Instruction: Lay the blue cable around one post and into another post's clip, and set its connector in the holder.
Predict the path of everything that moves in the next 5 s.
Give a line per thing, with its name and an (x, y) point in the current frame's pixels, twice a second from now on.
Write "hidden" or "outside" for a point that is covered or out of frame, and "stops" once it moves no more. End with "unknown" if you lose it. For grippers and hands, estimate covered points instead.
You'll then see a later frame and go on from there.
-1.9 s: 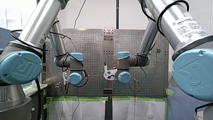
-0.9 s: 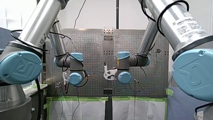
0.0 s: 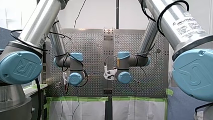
blue cable: (83, 80) (82, 80) (80, 81) (80, 82) (80, 82) (81, 81) (80, 80) (80, 79) (79, 78) (77, 74) (73, 69)
robot's left gripper: (84, 73) (84, 73) (83, 77) (83, 77) (83, 77) (85, 75) (84, 69) (83, 69) (82, 69) (79, 65) (75, 61)
robot's right gripper: (115, 71) (115, 71) (113, 75) (113, 75) (113, 75) (112, 79) (116, 86) (115, 80) (114, 71) (111, 57) (109, 48)

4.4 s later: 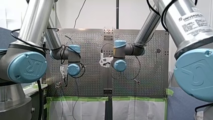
blue cable: (78, 75) (74, 70) (70, 63) (67, 57) (64, 51) (63, 46) (62, 43) (60, 44) (60, 47) (60, 48) (60, 50)
robot's left gripper: (80, 66) (76, 62) (71, 55) (65, 48) (62, 35) (61, 27) (62, 26) (58, 27) (58, 32) (57, 32) (58, 35)
robot's right gripper: (111, 59) (110, 48) (107, 42) (106, 34) (103, 30) (102, 25) (101, 23) (99, 25) (96, 31) (98, 37) (98, 36)

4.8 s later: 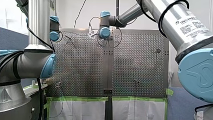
blue cable: (60, 49) (60, 50) (61, 51) (62, 52) (63, 52) (64, 52) (66, 51) (68, 51) (71, 51) (74, 51) (76, 52)
robot's left gripper: (57, 34) (59, 37) (62, 40) (62, 40) (64, 44) (64, 44) (64, 44) (63, 45) (64, 46) (66, 47) (66, 47)
robot's right gripper: (99, 36) (98, 38) (100, 39) (102, 42) (105, 46) (106, 49) (108, 52) (112, 57) (119, 61) (130, 66) (137, 74)

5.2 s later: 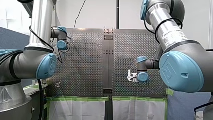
blue cable: (77, 53) (79, 55) (80, 56) (82, 57) (82, 57) (82, 58) (82, 59) (83, 59) stops
robot's right gripper: (139, 77) (143, 81) (151, 84) (158, 85) (157, 84) (156, 85) (154, 86) (157, 91) stops

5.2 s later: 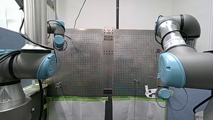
robot's left gripper: (60, 47) (56, 36) (57, 22) (63, 19) (64, 17) (64, 22) (64, 25) (61, 27) stops

